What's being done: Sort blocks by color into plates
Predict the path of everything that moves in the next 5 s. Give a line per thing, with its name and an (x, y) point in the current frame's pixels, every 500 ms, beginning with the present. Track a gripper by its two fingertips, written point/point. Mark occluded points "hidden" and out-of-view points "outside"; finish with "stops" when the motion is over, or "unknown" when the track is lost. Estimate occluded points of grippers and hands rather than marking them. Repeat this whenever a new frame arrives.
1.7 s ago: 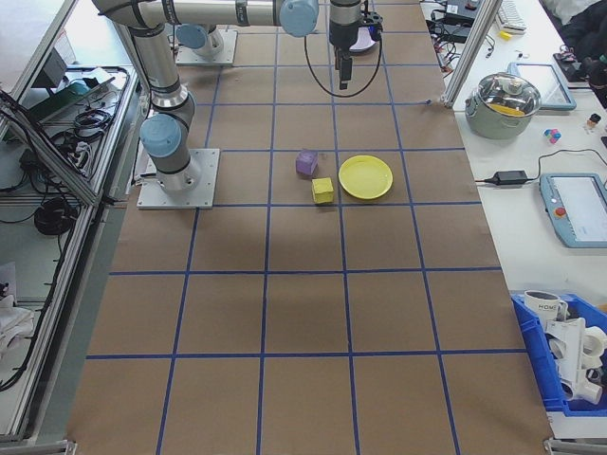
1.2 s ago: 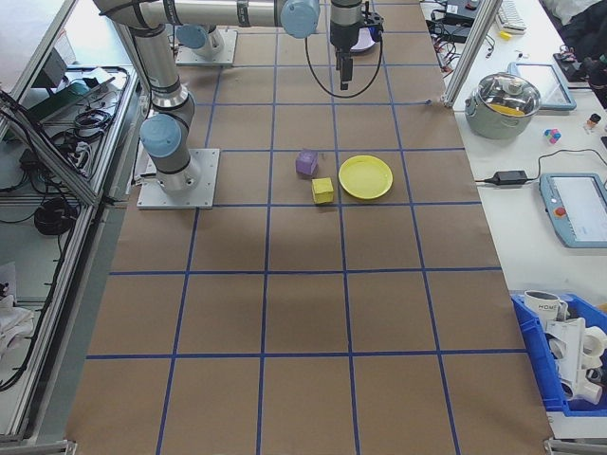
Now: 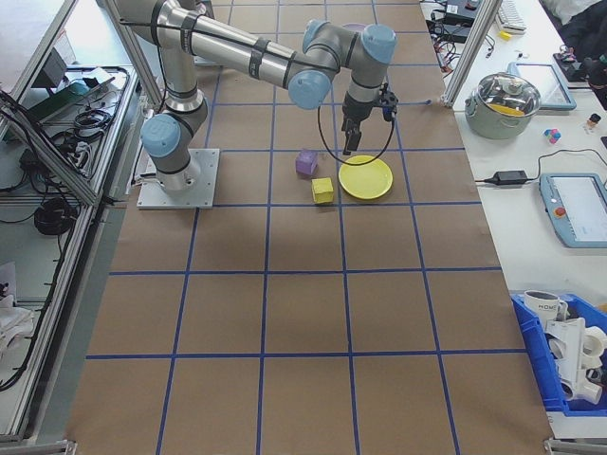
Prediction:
yellow block: (322, 191) (322, 191) (322, 191) (322, 191) (322, 191) (323, 190) (323, 190) (333, 181) (349, 167) (359, 166) (367, 170)
robot's right gripper: (345, 132)/(346, 154) (336, 161)/(338, 183) (326, 176)/(329, 197) (325, 176)/(329, 198) (325, 174)/(329, 196) (323, 178)/(327, 196) (323, 189)/(323, 189) (329, 181)/(329, 181) (350, 164)/(350, 164) (367, 162)/(368, 169) (368, 155)/(371, 176)

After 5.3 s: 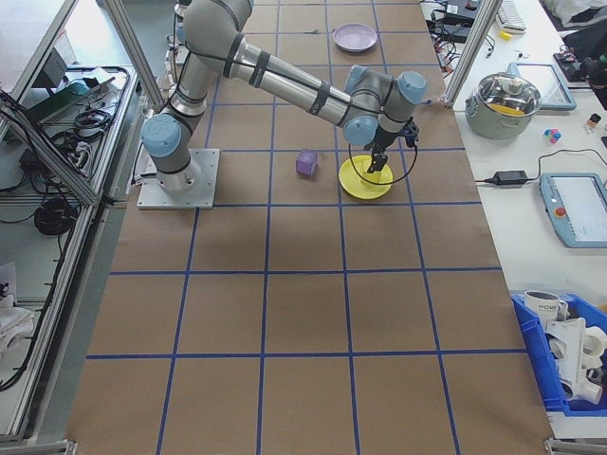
purple block: (306, 162) (306, 162) (306, 162) (306, 162) (307, 160) (310, 152) (314, 145) (319, 108) (321, 81) stops
robot's right gripper: (367, 150)/(370, 171) (348, 138)/(344, 157) (323, 143)/(315, 160) (314, 147)/(307, 164) (309, 150)/(301, 167) (304, 163)/(304, 163) (311, 153)/(311, 153) (320, 111)/(320, 111) (321, 80)/(321, 80) (322, 66)/(316, 80) (316, 63)/(308, 79)

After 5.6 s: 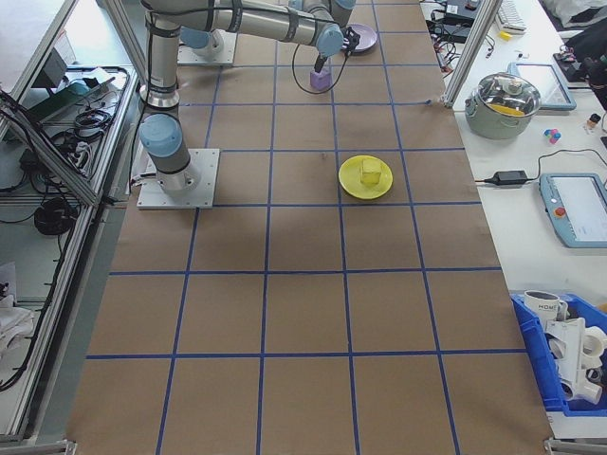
purple block: (321, 79) (321, 79) (321, 79) (321, 79) (321, 79) (321, 79) (321, 79) (321, 79) (321, 79) (322, 75) (324, 67)
robot's left gripper: outside outside outside/(360, 6) (343, 35)/(355, 46) (333, 51)/(345, 62) (322, 59)/(334, 71) (313, 64)/(324, 77) (318, 68)/(329, 80) (319, 72)/(326, 81) (320, 77)/(322, 80) (321, 72)/(322, 75)
robot's right gripper: (325, 55)/(317, 72) (331, 64)/(328, 83) (335, 73)/(339, 90) stops

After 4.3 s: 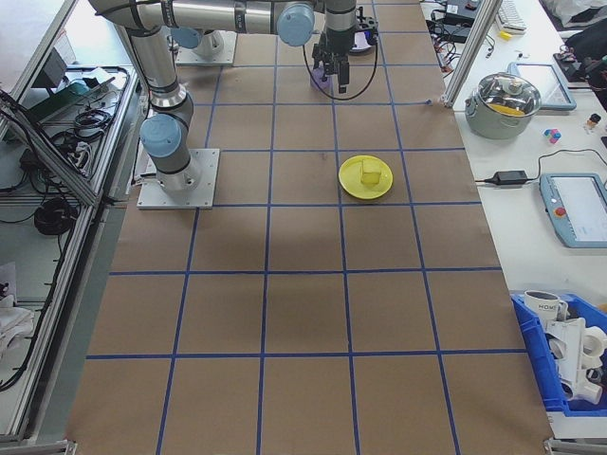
purple block: (321, 79) (323, 70) (328, 62) (340, 52) (352, 43) (357, 39) stops
robot's left gripper: (319, 76)/(323, 81) (320, 75)/(322, 78) (328, 56)/(329, 59) (348, 16)/(348, 19) (354, 8)/(353, 11) (360, 19)/(359, 23) (356, 22)/(356, 26) (358, 17)/(360, 29) (361, 14)/(363, 26) outside/(355, 2) outside

